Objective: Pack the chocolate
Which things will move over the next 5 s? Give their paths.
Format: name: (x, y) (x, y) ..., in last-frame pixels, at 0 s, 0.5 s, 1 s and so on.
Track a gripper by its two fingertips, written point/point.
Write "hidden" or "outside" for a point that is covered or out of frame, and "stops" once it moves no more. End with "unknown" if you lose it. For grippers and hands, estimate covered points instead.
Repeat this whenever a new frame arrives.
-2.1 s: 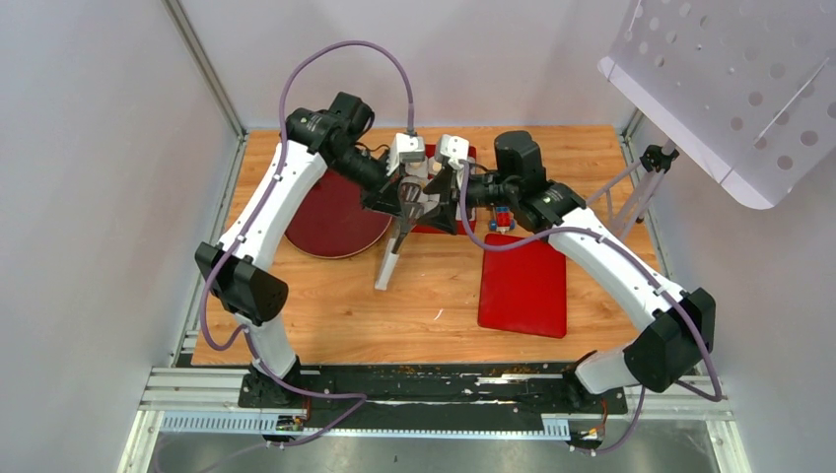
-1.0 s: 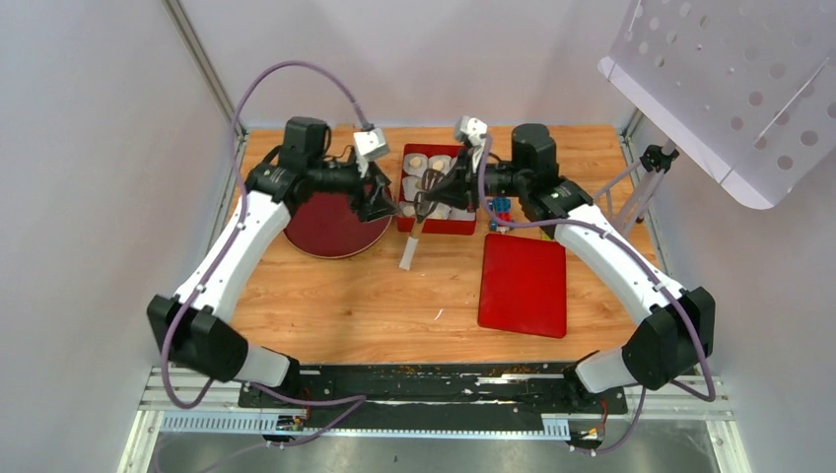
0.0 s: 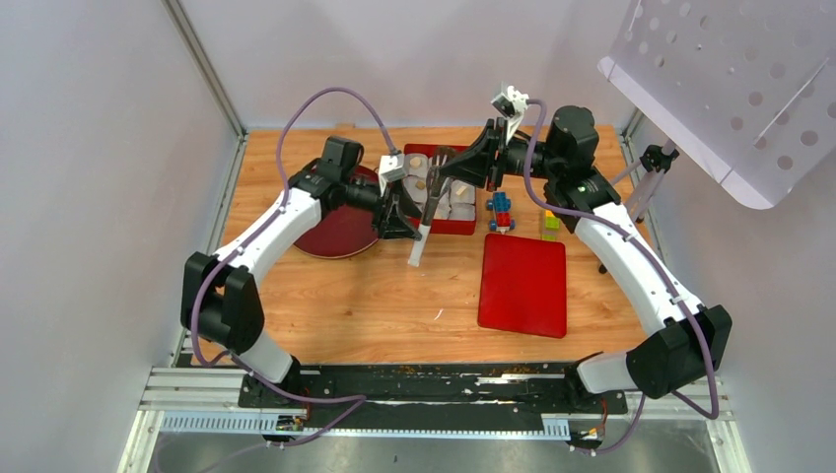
metal tongs with white handle: (430, 205) (438, 198) (452, 187) (457, 186) (447, 193) (422, 211) (411, 222) (411, 217) (412, 209) (409, 194) (404, 190)
robot's left gripper: (423, 218)/(422, 237) (431, 228)/(429, 244) (443, 209)/(442, 226) (465, 203)/(464, 219) (453, 224)/(453, 224) (406, 244)/(406, 244) (395, 249)/(395, 249) (399, 236)/(399, 236) (385, 180)/(390, 210) (388, 164)/(397, 190) (403, 184)/(406, 202)
robot's right gripper: (441, 167)/(441, 167) (442, 164)/(443, 164) (460, 148)/(460, 147) (462, 147)/(462, 147) (472, 153)/(472, 152) (484, 207)/(490, 181) (458, 229)/(459, 211) (446, 221)/(446, 219) (452, 219)/(452, 218) (449, 198)/(449, 197) (447, 194)/(447, 193)

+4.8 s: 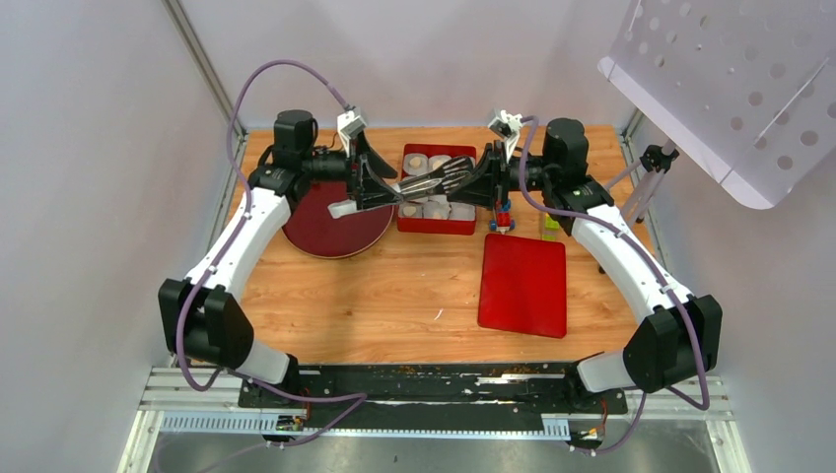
metal tongs with white handle: (404, 191) (405, 188) (405, 191) (370, 205) (315, 190) (292, 183) (292, 184) (295, 187) (297, 190) (298, 194) (300, 197)
robot's left gripper: (398, 176)/(404, 198) (407, 191)/(406, 202) (408, 195)/(407, 200) (378, 204)/(381, 209) (316, 188)/(322, 192) (283, 184)/(297, 184) (286, 185)/(301, 183) (287, 187)/(303, 184) (291, 193)/(306, 190) (297, 198)/(307, 195) (298, 201)/(312, 197)
robot's right gripper: (447, 194)/(447, 194) (447, 192)/(447, 192) (451, 197)/(452, 190) (487, 238)/(492, 219) stops

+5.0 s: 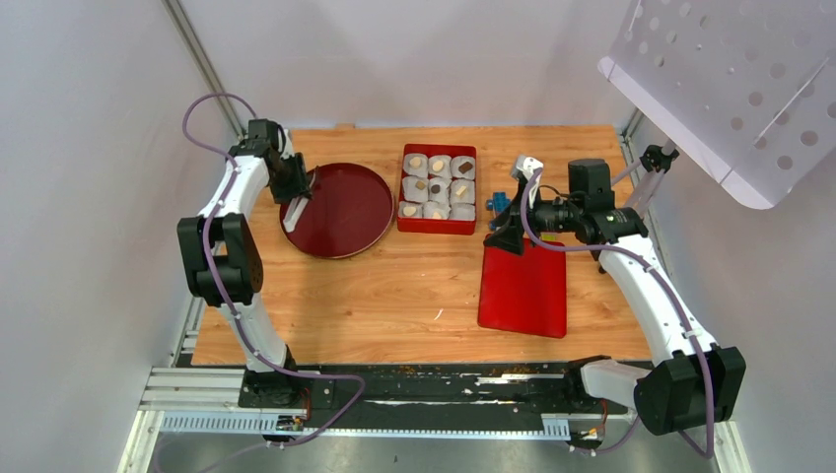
metal tongs with white handle: (300, 197) (304, 199) (308, 201) (315, 199) (348, 200) (394, 200) (407, 204) (414, 209) stops
dark chocolate piece: (315, 180) (315, 180) (315, 180) (334, 170) (386, 168) (444, 180) (457, 193) (462, 202) (464, 207) stops
robot's left gripper: (298, 201)/(312, 197) (301, 205)/(315, 199) (310, 202)/(318, 199) (309, 192)/(317, 191) (349, 202)/(357, 204) (398, 198)/(403, 203) (409, 207)/(414, 211) (415, 213)/(420, 217) stops
robot's right gripper: (485, 241)/(492, 223) (485, 241)/(492, 223) (485, 241)/(492, 223) (484, 239)/(491, 221) (487, 238)/(494, 221) (512, 228)/(525, 213) (517, 228)/(531, 214) stops

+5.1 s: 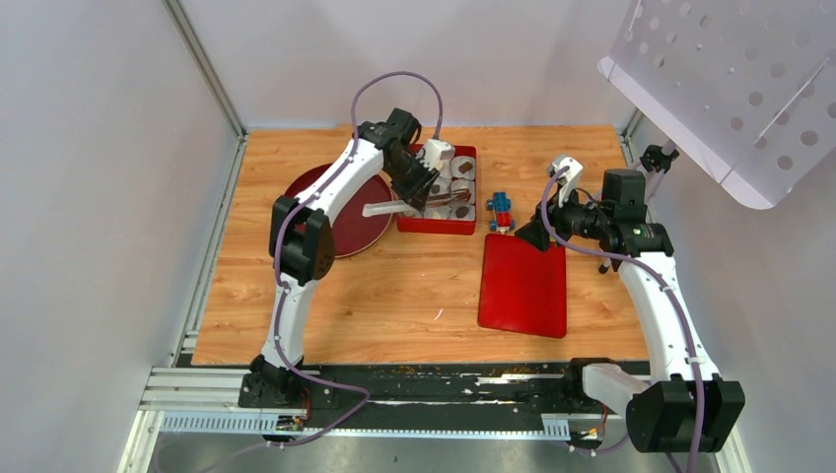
metal tongs with white handle: (418, 204) (371, 210) (319, 286) (303, 299) stops
dark chocolate piece: (461, 212) (461, 212) (461, 212) (461, 212) (461, 212) (461, 212) hidden hidden hidden hidden (461, 256)
red box of chocolates in paper cups: (438, 189) (438, 189) (438, 189) (438, 189) (438, 189) (438, 189) (438, 192) (438, 209) (438, 230) stops
robot's left gripper: (420, 206)/(425, 211) (374, 211)/(377, 218) (319, 293)/(319, 304) (300, 299)/(301, 313) (296, 281)/(299, 313) (290, 217)/(322, 230) (296, 224)/(328, 232) (308, 218)/(337, 223) (312, 214)/(340, 218) (313, 204)/(342, 211) (316, 198)/(342, 207)
robot's right gripper: (517, 232)/(530, 219) (516, 236)/(530, 222) (516, 237)/(529, 224) (515, 238)/(529, 225) (518, 263)/(532, 247) (472, 241)/(475, 227) (452, 225)/(451, 207) (448, 260)/(445, 251) (456, 278)/(452, 258) (504, 320)/(501, 307) (512, 338)/(509, 329)

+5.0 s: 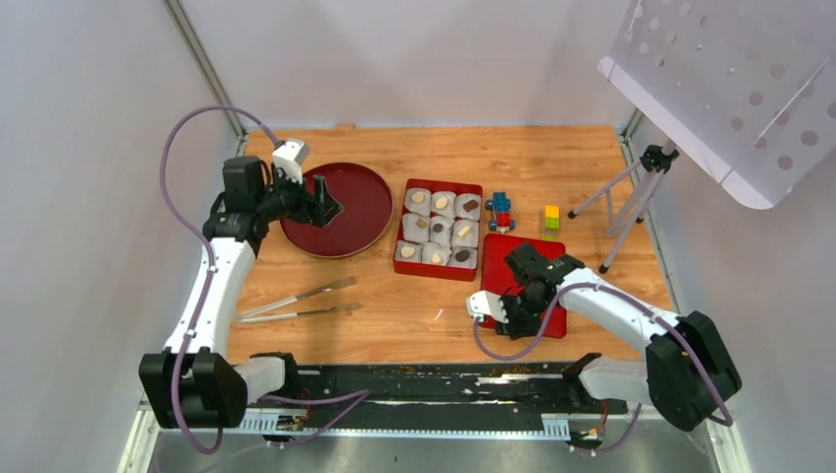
red square lid: (524, 285) (521, 282) (528, 282) (502, 263) (488, 263) (484, 260) (482, 263) (484, 261) (483, 245) (466, 211) (461, 201)
robot's left gripper: (317, 198)/(342, 207) (328, 196)/(353, 211) (369, 193)/(383, 224) (433, 235)/(418, 270) (451, 238)/(440, 258) (454, 238)/(450, 247) (451, 241)/(449, 245) (446, 242)/(445, 246) (443, 233)/(442, 237) (430, 208)/(431, 211) (434, 192)/(435, 193)
robot's right gripper: (512, 338)/(509, 329) (511, 332)/(511, 331) (519, 313)/(519, 312) (504, 297)/(504, 296) (498, 295)/(497, 294) (495, 290)/(494, 289) (494, 289)/(494, 288) (488, 247)/(488, 228) (505, 177)/(521, 152) (518, 144)/(541, 124) (520, 161)/(545, 146)

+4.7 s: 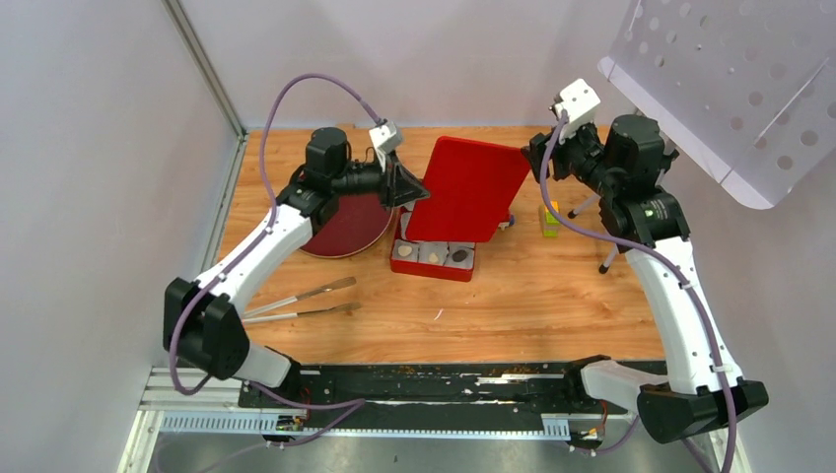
red square lid: (466, 189) (456, 212) (449, 216) (442, 213) (433, 218) (431, 221) (431, 222) (440, 223) (447, 223) stops
robot's left gripper: (428, 190)/(430, 192) (432, 202)/(433, 201) (420, 192)/(421, 191) (412, 193)/(413, 192) (403, 198)/(408, 193) (379, 200)/(400, 194) (379, 205)/(402, 206) (403, 221)/(422, 223) (395, 225)/(418, 230) (381, 165)/(409, 174) (411, 162)/(433, 171)
robot's right gripper: (525, 148)/(552, 130) (507, 178)/(530, 162) (486, 216)/(509, 205) (468, 223)/(490, 220) (466, 217)/(480, 216) (462, 216)/(477, 214) (462, 223)/(479, 222) (463, 222)/(480, 221) (474, 216)/(491, 218) (485, 221)/(499, 199) (464, 271)/(460, 243)

